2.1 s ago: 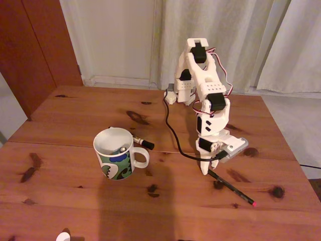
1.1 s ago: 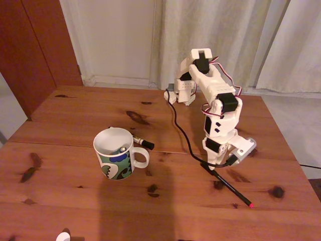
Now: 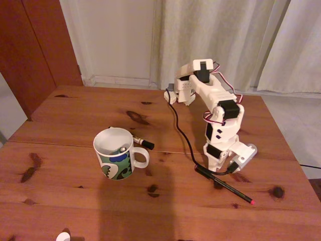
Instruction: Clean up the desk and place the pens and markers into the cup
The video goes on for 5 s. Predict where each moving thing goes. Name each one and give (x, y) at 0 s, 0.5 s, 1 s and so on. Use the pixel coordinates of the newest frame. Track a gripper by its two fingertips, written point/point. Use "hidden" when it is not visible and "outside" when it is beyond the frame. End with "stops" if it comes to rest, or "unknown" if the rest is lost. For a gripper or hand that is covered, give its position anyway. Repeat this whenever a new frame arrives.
black pen with red ends: (224, 185) (224, 186) (224, 186) (224, 186) (223, 187) (221, 192) (222, 192) (222, 192) (221, 190) (217, 191) (211, 195)
gripper: (218, 172)/(215, 173) (218, 171)/(215, 173) (210, 173)/(206, 175) (209, 174)/(205, 176) (208, 175)/(204, 177) (207, 176)/(203, 178) (208, 177)/(205, 177) (208, 177)/(206, 177) (207, 174)/(204, 175) (202, 174)/(200, 175) (196, 178)/(194, 179)

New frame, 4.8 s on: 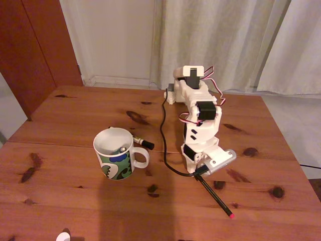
black pen with red ends: (211, 193) (212, 197) (211, 195) (201, 191) (187, 184) (152, 156) (116, 127) (94, 116) (91, 123) (89, 128) (90, 141)
gripper: (198, 175)/(195, 176) (197, 179)/(194, 179) (196, 177)/(193, 177) (193, 174)/(190, 174) (185, 167)/(181, 167) (179, 138)/(176, 138) (125, 120)/(122, 119) (110, 121)/(107, 120) (110, 133)/(107, 132) (110, 135)/(108, 134) (111, 137)/(107, 135)

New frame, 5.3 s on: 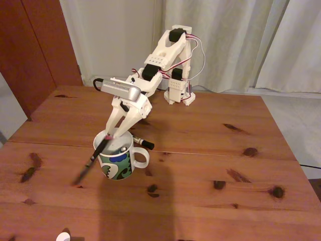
black pen with red ends: (92, 160) (109, 200) (107, 206) stops
gripper: (111, 137)/(107, 136) (111, 137)/(107, 136) (123, 134)/(123, 134) (143, 123)/(143, 123) (136, 125)/(136, 125) (124, 122)/(124, 122) (124, 122)/(124, 122) (127, 122)/(127, 122) (125, 121)/(125, 121) (123, 129)/(123, 129) (127, 135)/(127, 135)

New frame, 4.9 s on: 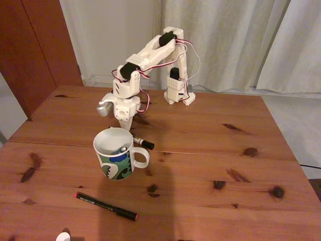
white marker with black cap: (131, 138) (131, 138) (134, 134) (133, 135) (131, 130) (128, 120) (124, 117) (115, 111) (96, 110) (79, 111) (78, 104)
gripper: (126, 134)/(126, 134) (127, 136)/(128, 132) (131, 140)/(132, 135) (131, 140)/(132, 138) (132, 134)/(133, 132) (126, 124)/(127, 122) (121, 121)/(123, 120) (112, 116)/(113, 115) (95, 109)/(95, 108) (79, 117)/(78, 115) (78, 110)/(77, 109)

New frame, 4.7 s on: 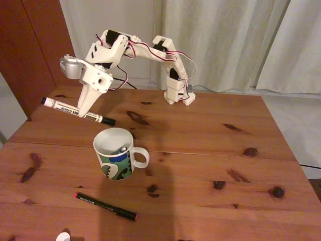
white marker with black cap: (78, 112) (77, 99) (87, 104) (97, 109) (107, 109) (117, 108) (125, 107) (123, 107) (118, 104) (105, 97) (98, 95)
gripper: (80, 118)/(80, 117) (81, 107)/(79, 106) (92, 110)/(90, 109) (98, 114)/(96, 113) (131, 134)/(128, 133) (130, 138)/(127, 137) (135, 110)/(132, 109) (137, 105)/(134, 104) (123, 112)/(120, 111) (107, 102)/(104, 101) (101, 105)/(97, 104)

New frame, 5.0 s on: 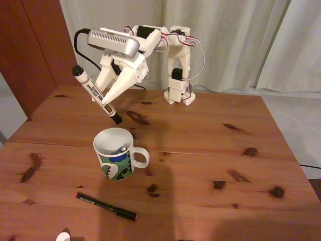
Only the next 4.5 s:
white marker with black cap: (98, 95) (99, 114) (101, 132) (103, 145) (107, 150) stops
gripper: (101, 105)/(97, 104) (100, 124)/(96, 123) (102, 140)/(99, 139) (103, 147)/(100, 145) (103, 148)/(91, 142) (100, 133)/(97, 132) (127, 103)/(127, 103) (161, 96)/(161, 96) (168, 120)/(168, 120) (177, 120)/(177, 120)

